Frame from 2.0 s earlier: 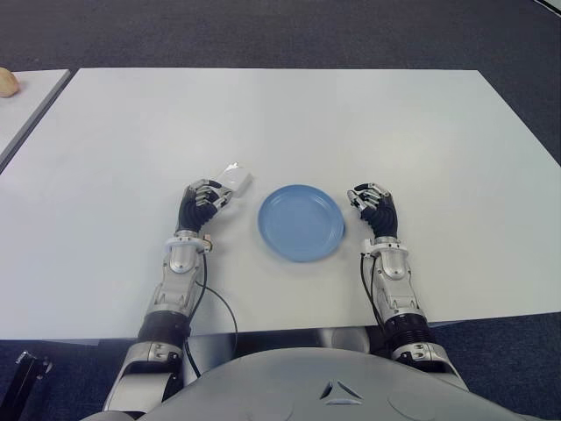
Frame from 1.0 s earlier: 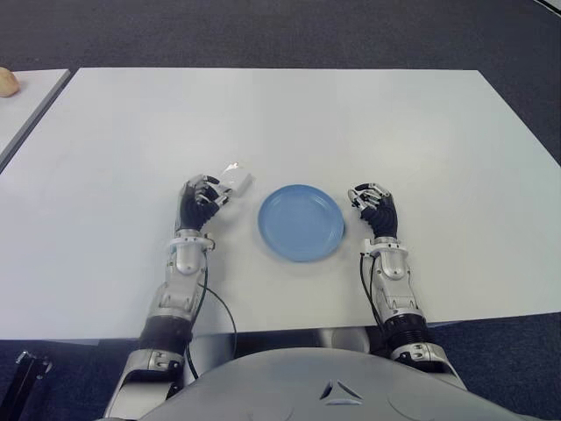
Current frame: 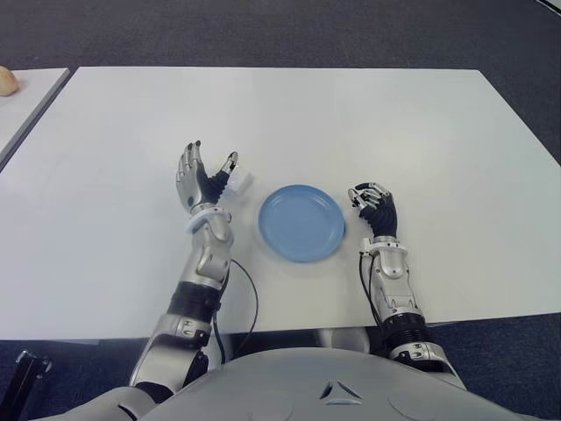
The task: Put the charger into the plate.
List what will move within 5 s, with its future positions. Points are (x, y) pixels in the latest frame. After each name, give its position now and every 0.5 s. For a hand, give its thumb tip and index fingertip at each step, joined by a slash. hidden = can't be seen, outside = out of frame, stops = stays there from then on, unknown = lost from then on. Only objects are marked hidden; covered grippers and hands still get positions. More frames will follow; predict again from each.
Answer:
left robot hand: (235, 153)/(199, 141) (246, 153)/(212, 140) (251, 166)/(221, 153) (253, 175)/(224, 161) (252, 181)/(224, 166) (250, 185)/(222, 167) (246, 187)/(218, 169) (239, 190)/(211, 170) stops

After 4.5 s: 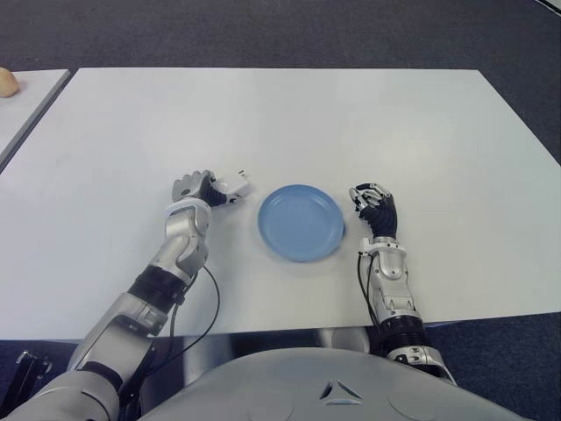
white charger: (232, 186) (232, 181) (232, 176) (245, 160) (263, 160) (290, 182) (295, 198) (296, 208) (299, 209) stops
left robot hand: (239, 198)/(213, 176) (240, 195)/(213, 173) (240, 191)/(213, 169) (254, 177)/(225, 152) (272, 181)/(244, 150) (296, 202)/(273, 168) (298, 217)/(280, 183) (297, 226)/(283, 191) (297, 226)/(289, 187) (297, 221)/(294, 174) (299, 217)/(297, 166)

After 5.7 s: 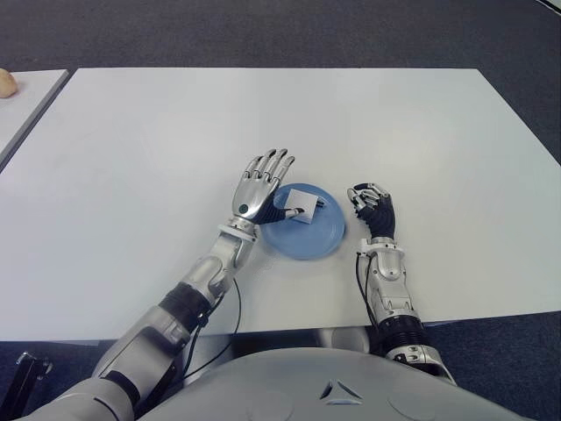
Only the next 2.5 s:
left robot hand: (303, 210)/(294, 158) (288, 197)/(265, 152) (263, 191)/(236, 156) (237, 191)/(214, 166) (224, 188)/(209, 176) (223, 186)/(212, 181)

